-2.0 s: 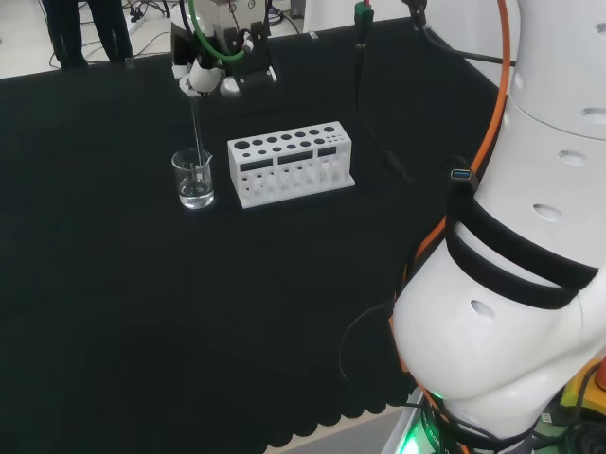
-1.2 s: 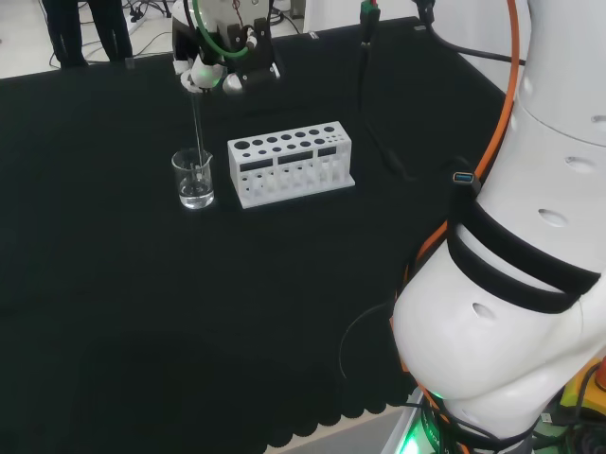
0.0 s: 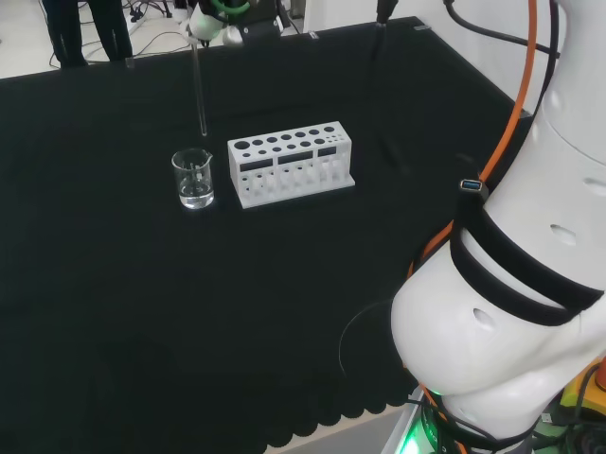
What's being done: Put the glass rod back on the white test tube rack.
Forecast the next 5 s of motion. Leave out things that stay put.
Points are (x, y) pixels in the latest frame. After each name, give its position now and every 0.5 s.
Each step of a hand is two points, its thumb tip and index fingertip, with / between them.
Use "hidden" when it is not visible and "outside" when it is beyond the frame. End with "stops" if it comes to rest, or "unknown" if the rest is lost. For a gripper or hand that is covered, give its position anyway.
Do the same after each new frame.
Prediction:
clear glass rod: (199, 80) (217, 67) (239, 64) (258, 67) (259, 73) (257, 76) (252, 80) (251, 86) (253, 88) (259, 89) (259, 94)
white and black robot hand: (200, 37)/(191, 40) (220, 22)/(211, 23) (243, 19)/(235, 21) (262, 23)/(253, 26) (265, 31)/(256, 34) (261, 35)/(252, 38) (257, 39)/(248, 42) (256, 44)/(248, 47) (260, 45)/(251, 48) (266, 46)/(258, 50) (267, 51)/(258, 55)

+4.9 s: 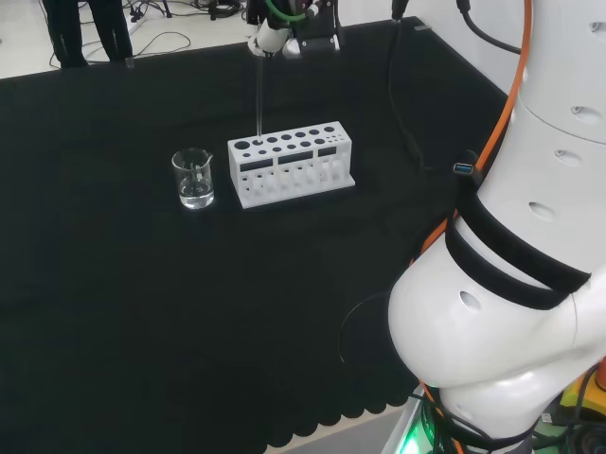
clear glass rod: (259, 92) (259, 101) (258, 111) (256, 120) (256, 127) (253, 128) (252, 128) (255, 128) (260, 127) stops
white and black robot hand: (267, 49)/(259, 53) (266, 59)/(257, 63) (265, 69)/(256, 73) (262, 80)/(253, 84) (259, 88)/(252, 92) (262, 85)/(254, 89) (264, 88)/(255, 94) (269, 93)/(259, 98) (270, 94)/(260, 98) (272, 90)/(262, 95) (274, 78)/(263, 83)

